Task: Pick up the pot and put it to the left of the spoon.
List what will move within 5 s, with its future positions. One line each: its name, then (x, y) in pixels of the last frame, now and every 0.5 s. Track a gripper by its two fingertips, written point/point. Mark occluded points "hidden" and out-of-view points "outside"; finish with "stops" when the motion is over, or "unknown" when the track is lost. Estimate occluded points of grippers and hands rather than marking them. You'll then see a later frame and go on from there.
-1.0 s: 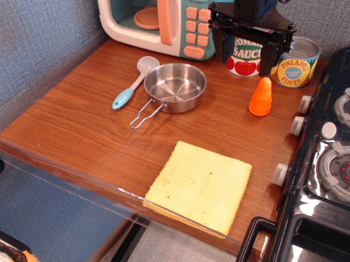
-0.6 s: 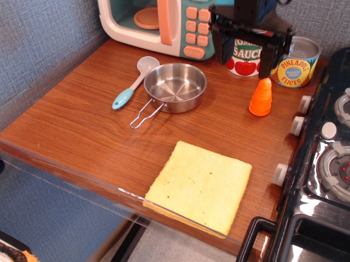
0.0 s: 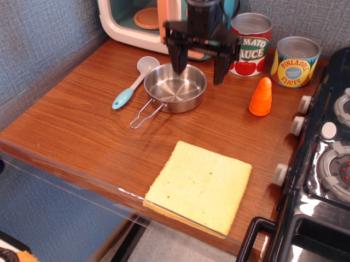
small steel pot with wire handle: (174, 89) (174, 89) (174, 89) (176, 88) (180, 87) (148, 55) (116, 50) (103, 60) (94, 66) stops
black robot gripper: (179, 73)/(218, 83) (182, 87)/(214, 98) (185, 101)/(210, 112) (193, 98)/(207, 105) (203, 95)/(212, 100) (174, 63)/(181, 66) (139, 57)/(146, 61) (124, 67)/(131, 70) (114, 72)/(121, 75) (113, 72)/(133, 76) (125, 47)/(159, 52)

